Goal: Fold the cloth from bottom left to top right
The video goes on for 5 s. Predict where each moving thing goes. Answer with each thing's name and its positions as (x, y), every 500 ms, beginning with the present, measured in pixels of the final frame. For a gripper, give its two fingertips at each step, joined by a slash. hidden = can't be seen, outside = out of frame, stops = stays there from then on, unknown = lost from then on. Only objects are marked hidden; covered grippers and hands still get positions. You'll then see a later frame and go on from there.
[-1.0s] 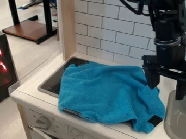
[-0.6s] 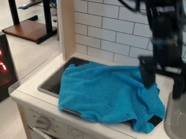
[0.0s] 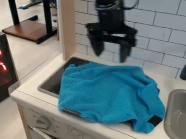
blue cloth: (111, 94) (111, 94) (111, 94) (111, 94) (111, 94) (110, 94) (108, 94) (107, 93) (109, 95) (115, 100) (116, 102)
black robot gripper: (98, 56)/(122, 62) (72, 56)/(95, 61) (69, 61)/(90, 66) (65, 67)/(85, 71) (61, 73)/(80, 76) (64, 72)/(77, 75) (66, 73)/(72, 74) (69, 67)/(73, 69) (83, 66)/(87, 68) (105, 81)/(109, 83) (112, 92)/(117, 96)

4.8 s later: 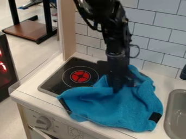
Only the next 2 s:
black robot gripper: (112, 91)/(116, 93) (110, 95)/(118, 101) (108, 99)/(120, 108) (107, 93)/(124, 104) (108, 82)/(128, 94)

